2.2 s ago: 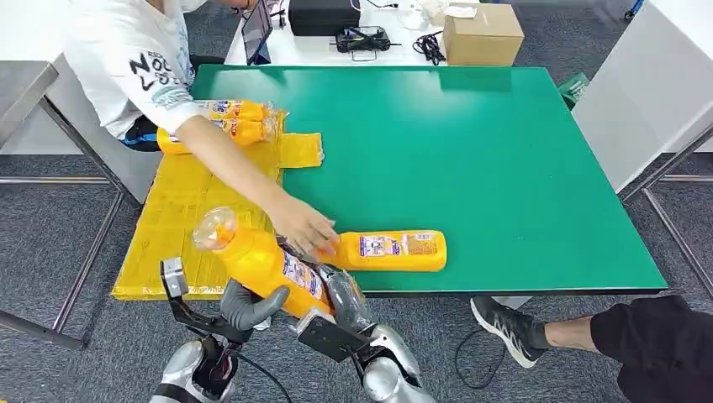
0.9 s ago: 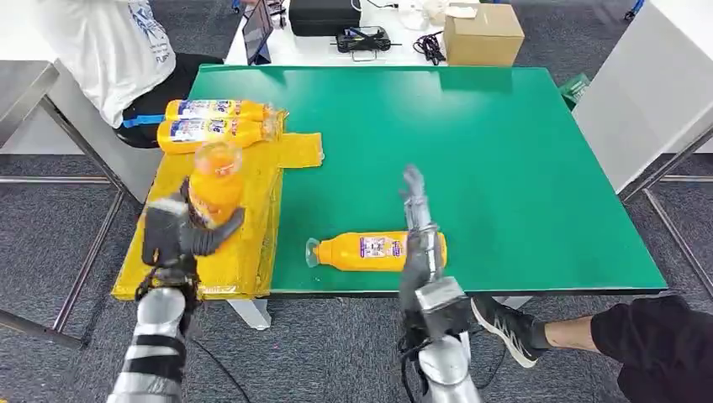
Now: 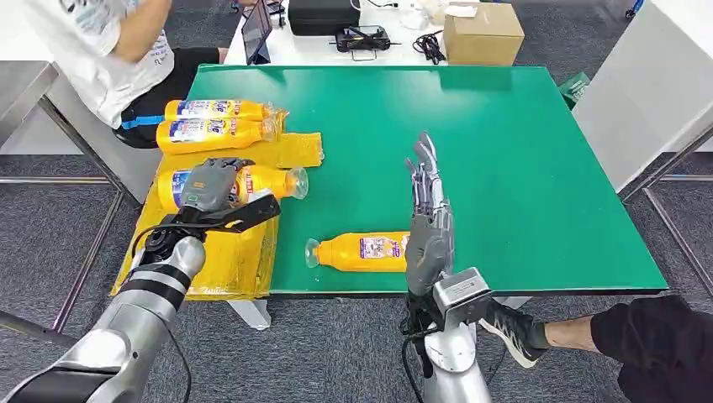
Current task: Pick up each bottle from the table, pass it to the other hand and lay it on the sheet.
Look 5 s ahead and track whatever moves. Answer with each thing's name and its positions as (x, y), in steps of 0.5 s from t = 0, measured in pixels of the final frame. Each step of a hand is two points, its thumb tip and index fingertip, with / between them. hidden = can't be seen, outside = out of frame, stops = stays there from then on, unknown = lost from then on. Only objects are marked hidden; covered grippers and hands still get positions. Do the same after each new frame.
orange juice bottle: (228, 186) (224, 209) (221, 233) (221, 233) (221, 233) (221, 233) (221, 233) (214, 203) (213, 161) stops
orange juice bottle: (379, 252) (379, 252) (379, 252) (379, 252) (379, 252) (379, 252) (379, 252) (379, 252) (370, 248) (363, 247) (359, 245)
left robot hand: (241, 203)/(247, 163) (242, 228)/(246, 181) (243, 254)/(245, 199) (252, 238)/(245, 194) (189, 165)/(136, 122) (145, 184)/(68, 159) (195, 226)/(124, 191) (204, 232)/(141, 195) (223, 234)/(169, 195) (234, 235)/(184, 195) (239, 236)/(190, 195)
right robot hand: (414, 220)/(423, 135) (392, 230)/(389, 149) (370, 239)/(355, 163) (364, 239)/(344, 164) (358, 243)/(342, 168) (363, 258)/(372, 200) (399, 257)/(419, 206) (402, 259)/(421, 214) (394, 259)/(409, 213) (390, 259)/(400, 213) (387, 263)/(397, 222)
human hand: outside outside (180, 99)/(169, 114) (177, 99)/(168, 112) (170, 102)/(164, 117) (178, 87)/(178, 98) (188, 189)/(189, 208) (186, 175)/(182, 193) (173, 135)/(178, 148) (167, 102)/(164, 114) (178, 93)/(174, 105)

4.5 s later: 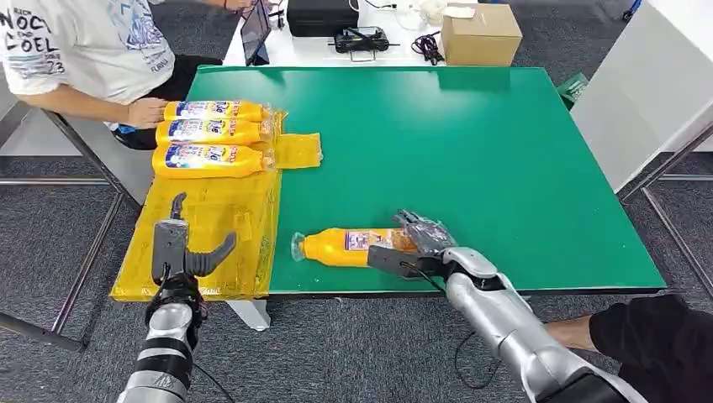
orange juice bottle: (363, 247) (359, 245) (354, 242) (351, 232) (360, 224) (370, 216) (355, 225) (304, 258) (263, 284) (263, 283) (258, 277)
left robot hand: (234, 235)/(184, 195) (239, 236)/(190, 195) (244, 238)/(196, 195) (248, 242)/(206, 200) (257, 257)/(232, 207) (265, 273)/(257, 215) (271, 285)/(273, 221) (272, 292)/(274, 226) (273, 298)/(273, 232) (274, 295)/(270, 241) (273, 285)/(258, 245)
right robot hand: (390, 259)/(400, 213) (387, 263)/(397, 222) (383, 265)/(394, 229) (378, 261)/(392, 226) (380, 266)/(402, 224) (382, 271)/(413, 222) (368, 284)/(399, 232) (331, 311)/(349, 258) (301, 332)/(309, 277) (300, 335)/(312, 271) (299, 331)/(319, 260)
human hand: (167, 102)/(164, 114) (178, 93)/(174, 105) (187, 85)/(183, 98) (188, 88)/(183, 100) (188, 85)/(185, 96) (187, 82)/(186, 93) (187, 80)/(187, 91) outside outside outside outside

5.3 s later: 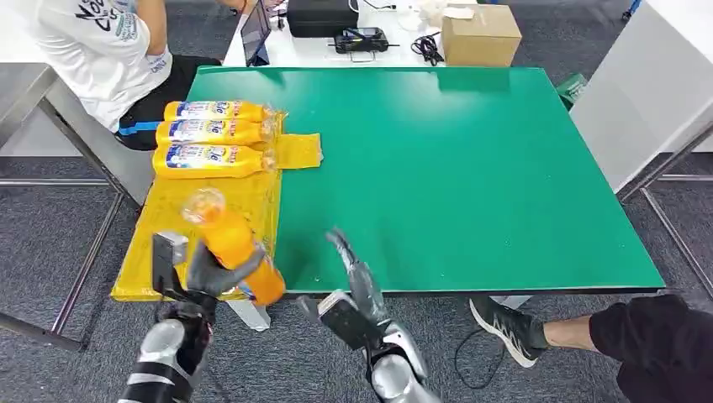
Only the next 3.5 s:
orange juice bottle: (236, 249) (192, 195) (187, 166) (206, 194) (220, 218) (219, 220) (228, 225) (235, 229)
left robot hand: (264, 249)/(216, 232) (227, 205)/(167, 189) (219, 179)/(163, 163) (226, 208)/(205, 180) (232, 232)/(239, 196) (232, 235)/(239, 198) (250, 241)/(250, 196) (264, 246)/(257, 195)
right robot hand: (302, 302)/(333, 230) (380, 262)/(390, 181) (410, 252)/(418, 169) (412, 250)/(417, 167) (413, 249)/(415, 165) (413, 249)/(413, 167) (404, 246)/(400, 168) (397, 243)/(391, 169)

